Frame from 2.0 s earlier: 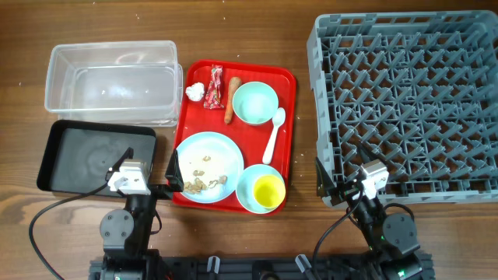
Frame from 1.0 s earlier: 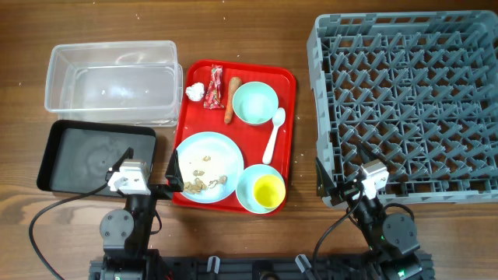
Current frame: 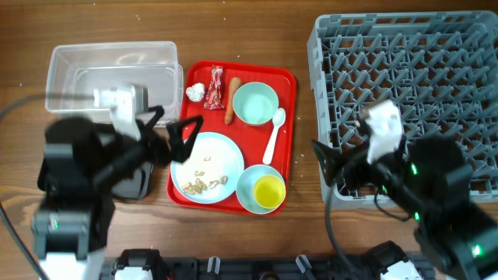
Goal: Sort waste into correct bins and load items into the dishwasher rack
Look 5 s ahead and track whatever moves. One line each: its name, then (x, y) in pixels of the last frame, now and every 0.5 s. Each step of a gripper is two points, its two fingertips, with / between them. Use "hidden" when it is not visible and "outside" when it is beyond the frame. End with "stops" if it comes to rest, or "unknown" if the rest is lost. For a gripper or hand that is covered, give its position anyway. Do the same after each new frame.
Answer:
yellow cup: (268, 191) (268, 191) (266, 184) (254, 151) (242, 117) (243, 103) (263, 117) (265, 118) (319, 126) (371, 136) (356, 148)
robot's left gripper: (163, 109)/(200, 119) (194, 135)/(229, 136) (249, 177)/(265, 183) (250, 190)/(259, 193) (248, 156)/(248, 156) (224, 105)/(224, 105) (252, 120)/(252, 120) (252, 118)/(252, 118) (244, 110)/(257, 112) (245, 110)/(258, 112) (241, 115)/(257, 115)
robot's right gripper: (310, 143)/(354, 121) (335, 109)/(376, 118) (366, 109)/(404, 130) (361, 116)/(399, 138) (361, 117)/(399, 139) (315, 126)/(313, 97) (274, 135)/(272, 108) (265, 132)/(265, 113) (295, 123)/(312, 111) (357, 135)/(382, 146) (350, 139)/(373, 148)

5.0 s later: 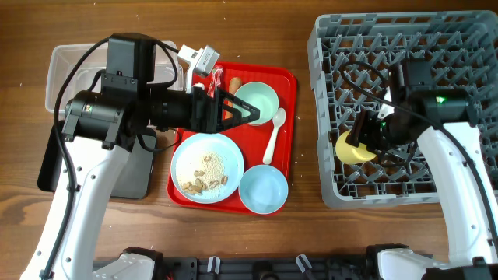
yellow cup: (356, 148) (353, 152) (349, 149) (346, 149) (344, 148) hidden (343, 148) hidden hidden hidden (343, 148)
light blue bowl: (263, 189) (263, 189) (263, 189) (263, 189) (263, 189) (263, 189) (263, 188) (281, 164) (305, 134) hidden hidden
robot's left gripper: (241, 115)/(257, 115) (241, 115)/(257, 115) (241, 115)/(257, 115) (241, 115)/(257, 114) (197, 143)/(232, 140) (178, 152)/(211, 143) (123, 132)/(164, 108) stops
robot's right gripper: (350, 139)/(373, 148) (349, 139)/(372, 147) (345, 134)/(367, 142) (341, 128)/(372, 135) (325, 132)/(339, 133) (281, 169)/(295, 166) (283, 179)/(292, 178) (287, 178)/(287, 178) (368, 132)/(368, 132) outside outside

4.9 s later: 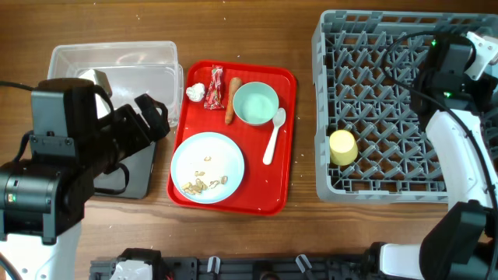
mint green bowl: (255, 103) (255, 103) (255, 103) (255, 103) (255, 103) (255, 103) (255, 103) (255, 103) (256, 102) (276, 96) (367, 77)
robot's right gripper: outside outside outside (486, 94)/(486, 94) (446, 92)/(448, 92) (386, 88)/(397, 90) (286, 140)/(295, 137) (259, 88)/(280, 87) (276, 93)/(286, 94) (283, 99)/(284, 99) (374, 62)/(374, 62)

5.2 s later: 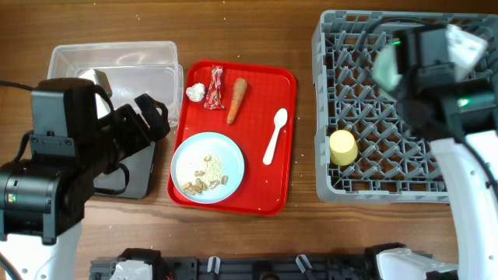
mint green bowl: (397, 70) (413, 88) hidden hidden (418, 77) (417, 81) (413, 87) (403, 89) hidden hidden (380, 103)
robot's right gripper: (444, 87)/(444, 88) (445, 96)/(446, 97) (444, 92)/(444, 92) (452, 95)/(452, 95) (434, 73)/(434, 73) (429, 77)/(430, 77) (426, 85)/(426, 85) (411, 87)/(411, 87) (368, 102)/(384, 95) (383, 82)/(384, 82) (378, 93)/(378, 93)

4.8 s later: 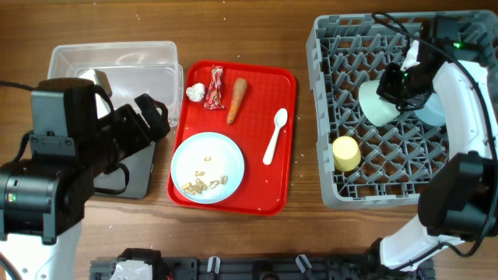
white plastic spoon: (275, 135) (275, 135) (275, 135) (275, 135) (275, 135) (275, 135) (275, 135) (275, 135) (275, 135) (286, 124) (314, 97)
robot's right gripper: (386, 95)/(386, 95) (371, 93)/(371, 93) (307, 102)/(347, 84) (330, 99)/(381, 72) (360, 128)/(417, 110) (343, 125)/(391, 107) (336, 110)/(370, 92) (269, 74)/(310, 73) (261, 129)/(279, 135) (272, 135)/(276, 136) (298, 93)/(302, 94)

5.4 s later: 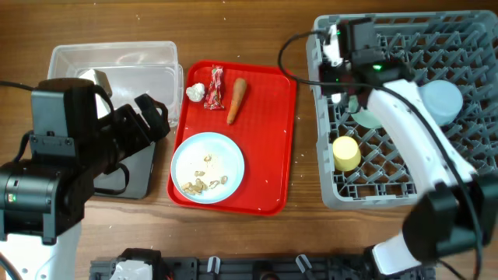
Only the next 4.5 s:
white plastic spoon: (336, 75) (334, 82) (331, 90) stops
robot's left gripper: (123, 132)/(164, 108) (123, 132)/(164, 108) (123, 132)/(164, 108) (123, 132)/(164, 109) (123, 132)/(164, 108) (123, 132)/(164, 108) (123, 132)/(164, 108) (126, 129)/(167, 106) (195, 108)/(237, 101) (228, 93)/(255, 98)
robot's right gripper: (334, 72)/(338, 71) (332, 79)/(336, 78) (331, 85)/(340, 84) (341, 101)/(395, 83) (342, 121)/(394, 102) (333, 157)/(373, 148) (334, 150)/(374, 141) stops

